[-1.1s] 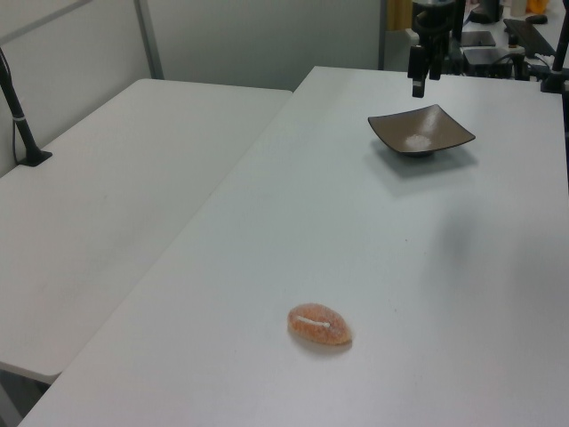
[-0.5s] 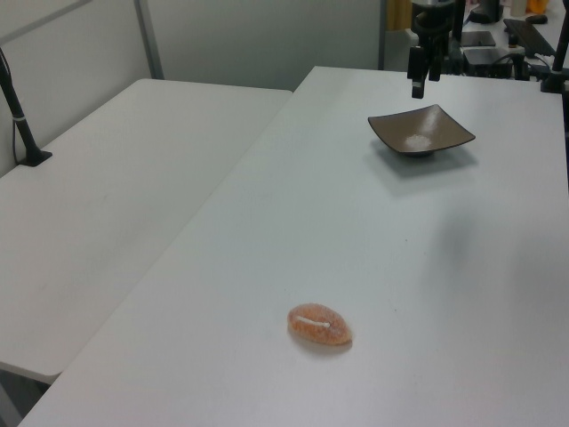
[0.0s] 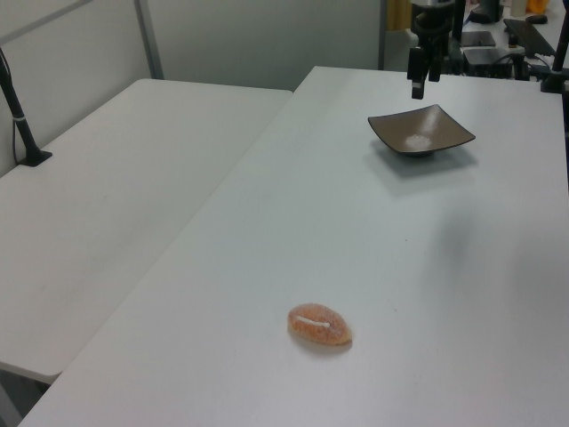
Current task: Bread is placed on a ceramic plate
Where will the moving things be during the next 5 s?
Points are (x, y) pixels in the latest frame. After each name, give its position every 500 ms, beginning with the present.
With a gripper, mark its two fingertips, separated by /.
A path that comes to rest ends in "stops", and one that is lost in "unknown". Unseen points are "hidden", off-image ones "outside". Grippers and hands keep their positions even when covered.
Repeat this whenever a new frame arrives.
oval bread roll: (320, 325) (320, 325) (320, 325) (320, 325) (320, 325) (320, 325) (320, 325) (319, 325) (317, 325) (315, 297) (341, 240)
gripper: (433, 82)/(418, 98) (432, 85)/(417, 102) (415, 97)/(393, 111) (388, 141)/(363, 158) (353, 216)/(329, 239) (343, 264)/(321, 292) (327, 298)/(303, 327) (328, 308)/(306, 338) (319, 322)/(313, 332) (316, 295)/(310, 304) (341, 241)/(337, 250)

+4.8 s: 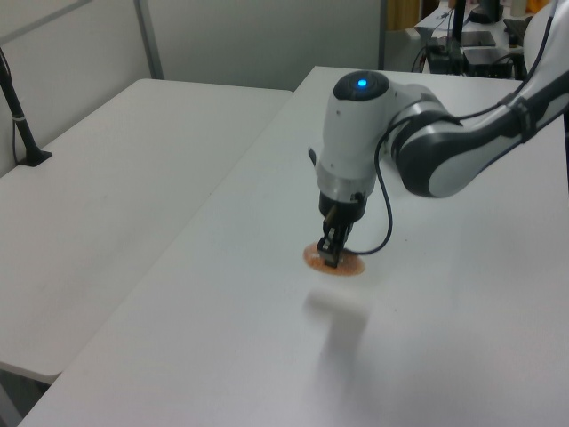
oval bread roll: (334, 259) (353, 205) (363, 151) (388, 116) (416, 110) (419, 132) stops
gripper: (335, 256)/(330, 265) (354, 205)/(350, 212) (364, 149)/(360, 155) (388, 115)/(385, 120) (419, 106)/(416, 111) (422, 116)/(416, 128) (423, 113)/(413, 133) (417, 88)/(402, 104) (406, 85)/(390, 98) (411, 98)/(396, 114) (415, 94)/(401, 111)

